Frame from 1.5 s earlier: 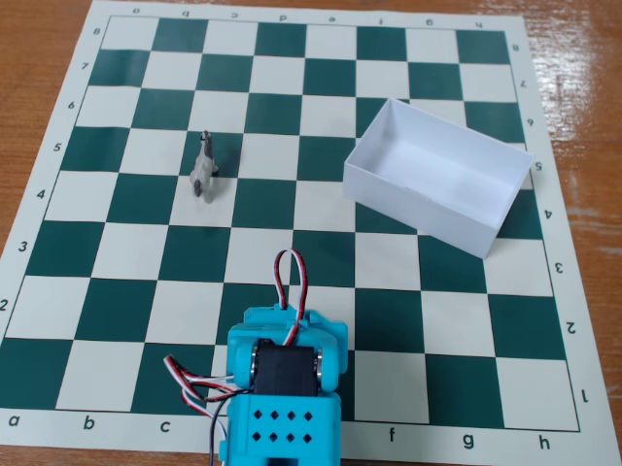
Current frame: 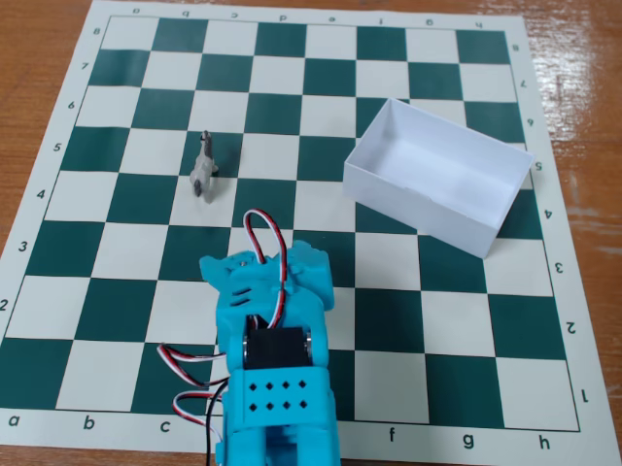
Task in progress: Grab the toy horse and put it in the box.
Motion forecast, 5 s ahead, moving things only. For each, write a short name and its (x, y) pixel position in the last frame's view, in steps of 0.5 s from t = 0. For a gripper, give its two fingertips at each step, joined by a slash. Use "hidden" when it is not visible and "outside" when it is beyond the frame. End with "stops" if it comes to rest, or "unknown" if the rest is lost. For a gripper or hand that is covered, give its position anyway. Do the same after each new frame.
gray toy horse: (204, 168) hidden hidden hidden hidden hidden hidden hidden hidden (417, 137) (449, 171)
gripper: (275, 365)/(341, 362) (253, 300)/(315, 299) (245, 273)/(307, 271) (240, 281)/(303, 280) (238, 271)/(299, 269) (235, 277)/(293, 274) (251, 269)/(258, 269) (260, 246)/(267, 246) (318, 226)/(325, 227) (400, 223)/(407, 225) (412, 217)/(448, 233)

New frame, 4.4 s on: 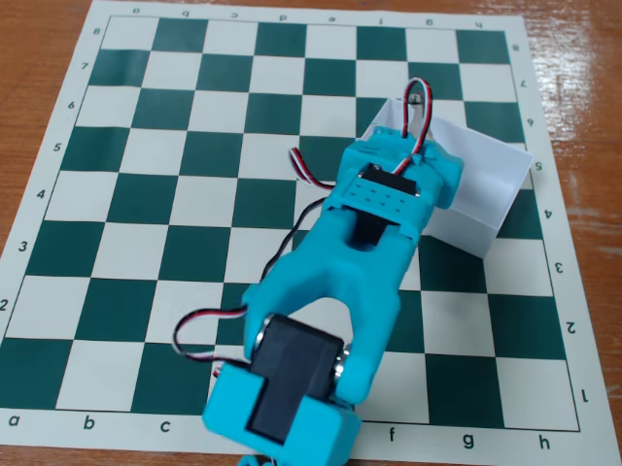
gray toy horse: (411, 134) (442, 158) (471, 210) stops
gripper: (391, 220)/(398, 222) (412, 217)/(442, 229) (373, 246)/(413, 262) (298, 343)/(342, 353) (281, 448)/(329, 453) outside outside stops

